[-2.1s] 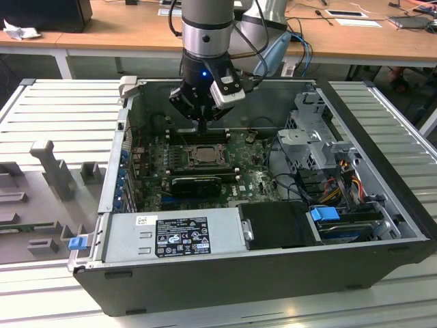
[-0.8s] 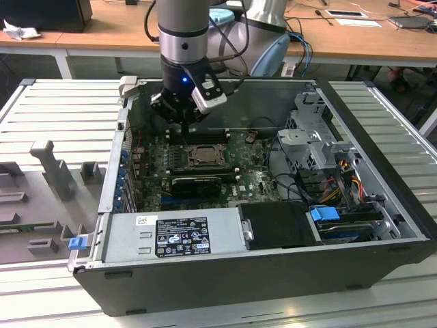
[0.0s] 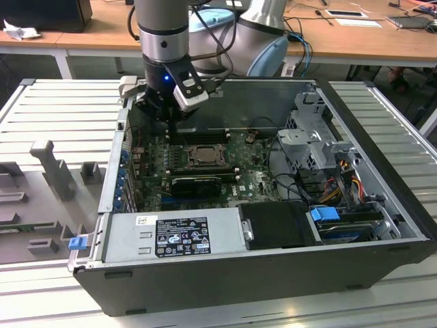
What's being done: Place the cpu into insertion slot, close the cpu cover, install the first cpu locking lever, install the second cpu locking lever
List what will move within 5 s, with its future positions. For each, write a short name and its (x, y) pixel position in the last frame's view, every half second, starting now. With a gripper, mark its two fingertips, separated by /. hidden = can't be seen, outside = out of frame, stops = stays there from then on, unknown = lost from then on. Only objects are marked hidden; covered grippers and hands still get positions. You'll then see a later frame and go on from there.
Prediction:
first metal CPU locking lever: (182, 137) (182, 137) (182, 137) (182, 137) (182, 137) (186, 138) (191, 138) (196, 139) (200, 139) stops
gripper: (173, 135)/(172, 135) (171, 134)/(170, 134) (170, 132)/(170, 132) (170, 130)/(170, 130) (171, 129)/(170, 129) (179, 129)/(178, 129) (187, 129)/(187, 129) (198, 129)/(198, 129) (200, 129)/(199, 129) (202, 131)/(201, 131) (202, 135)/(202, 135)

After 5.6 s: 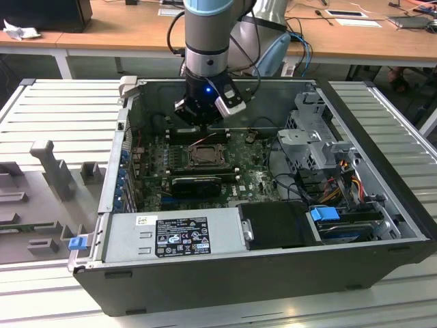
gripper: (204, 137)/(203, 137) (206, 137)/(206, 137) (209, 138)/(209, 138) (210, 139)/(209, 139) (210, 140)/(210, 140) (211, 141)/(211, 141) stops

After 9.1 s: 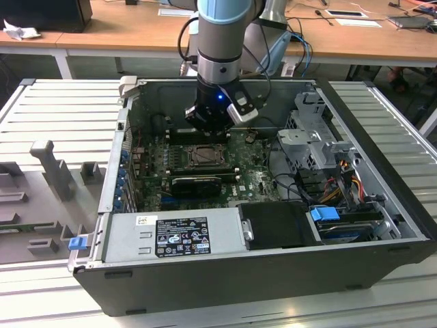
gripper: (212, 143)/(212, 143) (212, 137)/(212, 137) (212, 134)/(212, 134) (213, 138)/(213, 138) (214, 142)/(213, 142) (214, 147)/(214, 147) (214, 153)/(213, 153) (213, 160)/(213, 160) (200, 161)/(199, 161) (197, 165)/(197, 165) (197, 165)/(196, 165)

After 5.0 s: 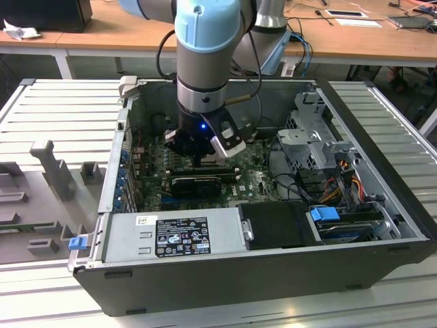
gripper: (197, 165)/(196, 165) (196, 165)/(196, 165) (192, 167)/(192, 167) (189, 166)/(189, 166) (189, 169)/(189, 169) (189, 169)/(189, 169) (189, 170)/(189, 170) (189, 169)/(189, 169) (188, 169)/(188, 169) (188, 165)/(187, 165) (187, 161)/(187, 161)

